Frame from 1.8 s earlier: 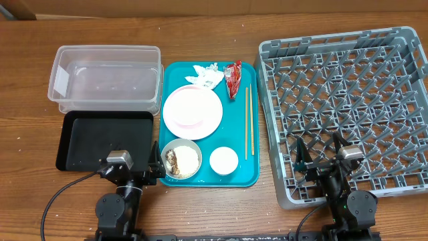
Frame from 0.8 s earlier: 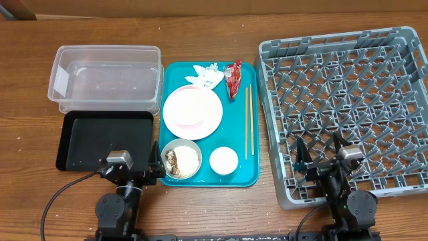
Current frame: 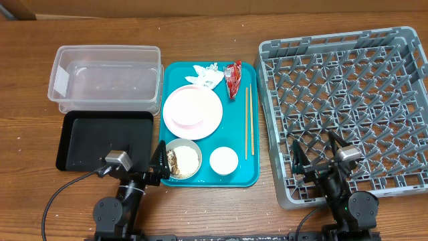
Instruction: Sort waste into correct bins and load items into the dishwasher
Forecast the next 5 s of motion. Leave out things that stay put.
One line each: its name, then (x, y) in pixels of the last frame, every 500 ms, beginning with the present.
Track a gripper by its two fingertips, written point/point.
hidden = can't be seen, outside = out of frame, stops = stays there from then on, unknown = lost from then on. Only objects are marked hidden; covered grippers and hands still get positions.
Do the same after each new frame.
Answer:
white cup: (223, 161) (223, 161) (223, 161) (223, 161) (225, 160) (213, 112) (225, 116) (225, 120) (298, 124) (300, 152) (295, 161)
robot's left gripper: (132, 140)/(163, 142) (128, 134)/(163, 135) (176, 127)/(205, 125) (196, 147)/(226, 153) (215, 159)/(215, 159) (204, 115)/(205, 115) (223, 117)/(223, 117) (226, 122)/(230, 121) (205, 121)/(218, 116) (200, 117)/(216, 114) (173, 139)/(202, 139)
robot's right gripper: (295, 140)/(327, 131) (303, 135)/(337, 129) (291, 112)/(323, 114) (289, 110)/(319, 116) (289, 111)/(318, 117) (273, 111)/(290, 106) (239, 130)/(247, 112) (235, 131)/(241, 119) (299, 135)/(318, 138) (305, 155)/(326, 164) (299, 104)/(324, 113)

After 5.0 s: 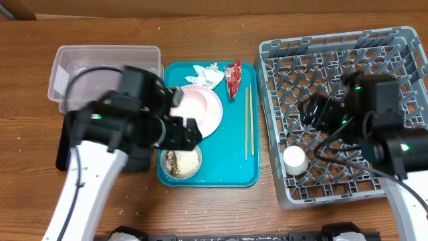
grey bowl: (181, 159) (181, 159) (175, 155) (160, 148) (134, 135) (125, 126) (141, 130) (164, 132) (191, 142) (188, 155) (189, 158)
white rice: (186, 161) hidden hidden (160, 153) (127, 152) (118, 151) (117, 147) stops
brown food scrap: (172, 162) hidden hidden (152, 159) hidden (115, 156) (112, 161) (110, 165) hidden hidden (110, 165)
robot's left gripper: (173, 139)/(202, 139) (190, 162)/(212, 164) (201, 164)/(201, 164) (172, 140)/(172, 140) (135, 126)/(135, 126) (112, 118)/(112, 118) (114, 121)/(114, 121) (168, 121)/(168, 121) (214, 147)/(214, 147) (199, 155)/(213, 156) (204, 83)/(230, 85)
robot's right gripper: (299, 104)/(324, 113) (291, 98)/(315, 107) (291, 101)/(314, 110) (290, 104)/(314, 113) stops

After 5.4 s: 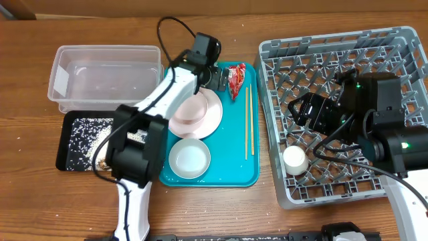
red wrapper: (235, 80) (235, 80) (235, 80) (235, 80) (235, 82) (224, 71) (178, 70) (122, 85) hidden hidden hidden
robot's left gripper: (195, 74)/(223, 80) (209, 75)/(209, 75) (159, 52)/(159, 52) (144, 49)/(172, 44) (228, 80)/(248, 87) (226, 79)/(226, 79) (149, 67)/(149, 67) (109, 90)/(135, 79) (124, 90)/(167, 88) (136, 102)/(179, 105) (133, 98)/(178, 101)
robot's right gripper: (290, 105)/(315, 116) (290, 106)/(315, 116) (290, 106)/(315, 116) (290, 106)/(315, 116) (290, 106)/(315, 116) (290, 106)/(316, 116) (290, 108)/(316, 118) (290, 108)/(317, 118) (306, 100)/(340, 113) stops

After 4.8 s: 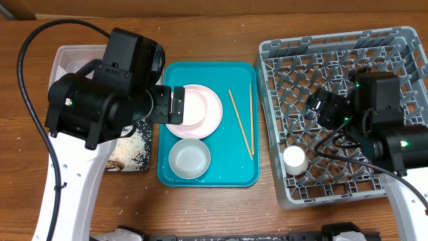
grey bowl: (189, 158) (189, 158) (189, 158) (189, 158) (189, 158) (189, 158) (189, 158) (189, 158) (189, 160) (229, 118) (313, 87)
robot's left gripper: (136, 102)/(180, 105) (125, 65)/(173, 72) (103, 102)/(148, 104) (115, 134)/(155, 138) (128, 140)/(164, 144) stops
robot's right gripper: (308, 100)/(343, 113) (308, 100)/(343, 113) (308, 100)/(343, 113) (308, 100)/(343, 113) (308, 100)/(343, 113) (308, 100)/(343, 113) (294, 96)/(322, 106) (210, 154)/(230, 146) (206, 158)/(212, 157) (248, 125)/(248, 125) (342, 85)/(343, 85)

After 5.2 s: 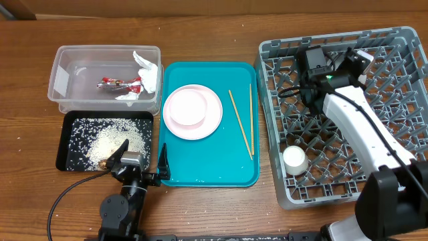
grey bowl: (350, 76) (332, 85) (321, 94) (314, 102) (305, 112) (299, 118) stops
wooden chopstick: (241, 125) (241, 125) (241, 125) (241, 125) (241, 125) (241, 125) (230, 120) (221, 116) stops
wooden chopstick: (251, 119) (251, 119) (251, 119) (251, 119) (251, 119) (251, 119) (255, 96) (266, 79) hidden hidden hidden
robot's right gripper: (358, 89)/(358, 89) (337, 100)/(337, 100) (331, 112)/(335, 114) (288, 105)/(309, 110) (224, 123)/(242, 118) (236, 129)/(249, 124) (241, 134)/(242, 134) (275, 82)/(275, 82) (265, 97)/(278, 95) (219, 122)/(233, 116) (225, 136)/(233, 133)

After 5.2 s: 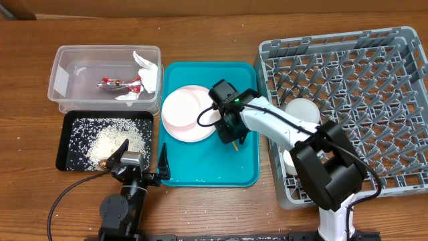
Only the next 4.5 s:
wooden chopstick: (224, 119) (259, 88) (280, 69) hidden hidden hidden hidden hidden hidden hidden
small pink bowl: (181, 109) (180, 110) (180, 110) (180, 110) (183, 115) (192, 114) (259, 83) (374, 77) (369, 84) (346, 82)
robot's right gripper: (231, 134)/(232, 134) (263, 89)/(264, 89) (273, 103)/(285, 102) (218, 96)/(229, 94) (197, 115)/(205, 114) (209, 111)/(209, 111) (297, 76)/(297, 76) (389, 83)/(389, 83) (377, 92)/(377, 92) (351, 86)/(351, 86)

